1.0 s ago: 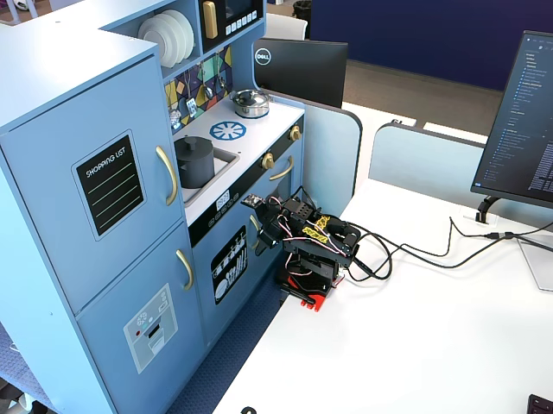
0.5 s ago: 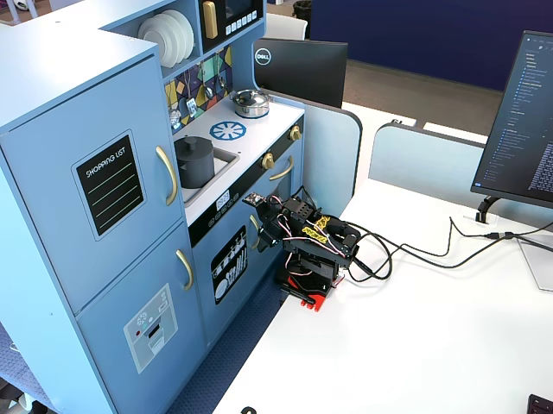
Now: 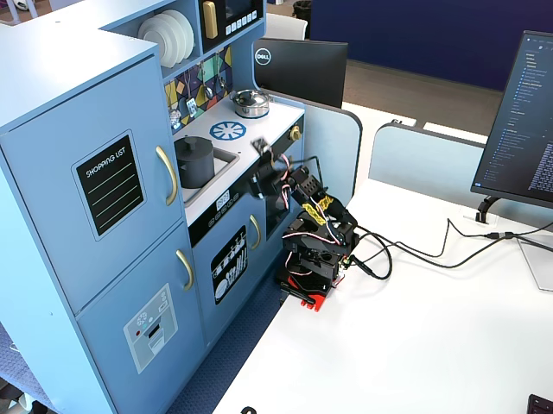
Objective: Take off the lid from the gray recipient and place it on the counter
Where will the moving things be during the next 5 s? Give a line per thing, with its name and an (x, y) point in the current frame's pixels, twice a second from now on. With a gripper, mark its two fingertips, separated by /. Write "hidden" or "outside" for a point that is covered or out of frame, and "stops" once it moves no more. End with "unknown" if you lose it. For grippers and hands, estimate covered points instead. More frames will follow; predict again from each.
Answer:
gray round lid: (193, 148) (193, 148) (194, 149) (193, 148) (192, 145) (202, 129) (227, 118) (241, 132) (241, 138) stops
black robot gripper: (234, 191)/(240, 186) (201, 148)/(217, 138) (194, 153)/(210, 142) (185, 151)/(198, 141) (183, 147)/(190, 141) (196, 129)/(201, 124) (222, 116)/(228, 112) (235, 130)/(242, 127) (235, 138)/(243, 135) (234, 145)/(243, 140) (233, 151)/(243, 145)

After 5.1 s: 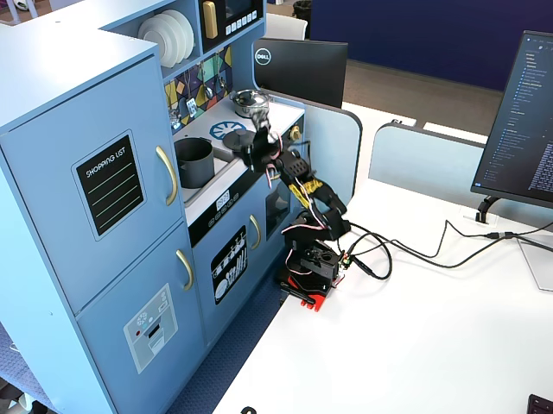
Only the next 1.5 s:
black robot gripper: (232, 153)/(243, 146) (241, 189)/(249, 183) (250, 225)/(255, 221) (257, 254)/(260, 251)

